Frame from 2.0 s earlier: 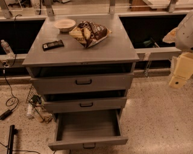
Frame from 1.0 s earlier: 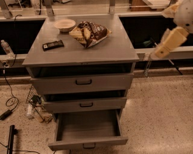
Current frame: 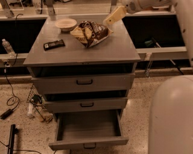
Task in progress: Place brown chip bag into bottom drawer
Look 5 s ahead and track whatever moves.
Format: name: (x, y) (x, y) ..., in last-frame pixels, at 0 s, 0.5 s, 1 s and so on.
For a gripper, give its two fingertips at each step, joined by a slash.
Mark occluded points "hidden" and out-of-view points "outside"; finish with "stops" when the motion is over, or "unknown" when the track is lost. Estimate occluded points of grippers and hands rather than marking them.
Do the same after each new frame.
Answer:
brown chip bag: (90, 34) (90, 34) (90, 34) (90, 34) (89, 35) (88, 37) (91, 39) (93, 49) (95, 54) stops
robot gripper: (107, 23)/(104, 22) (98, 26)/(97, 26) (92, 28)/(91, 28) (81, 35)/(81, 33) (79, 40)/(79, 36) (79, 43)/(80, 38) (83, 44)/(82, 40) (84, 55)/(84, 50) (85, 62)/(84, 58) stops

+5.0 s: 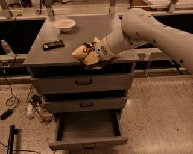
brown chip bag: (95, 54) (95, 55) (97, 56) (103, 56) (105, 70) (97, 102) (95, 109) (94, 110) (92, 111) (90, 115) (92, 121)
robot gripper: (85, 63)/(85, 58) (86, 62)/(86, 57) (89, 58)/(88, 54) (96, 57)/(94, 53) (97, 72)/(96, 67) (95, 94)/(93, 90) (93, 101)/(92, 97) (93, 102)/(92, 98) (91, 104)/(90, 101) (89, 108)/(88, 105) (91, 115)/(90, 112)

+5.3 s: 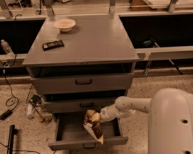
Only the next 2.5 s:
brown chip bag: (93, 126) (93, 126) (93, 127) (93, 127) (88, 131) (88, 131)
robot gripper: (92, 120)/(91, 116) (91, 120)/(90, 117) (91, 121)/(90, 118) (90, 122)/(90, 119) (87, 122)/(87, 120) (95, 121)/(95, 120)

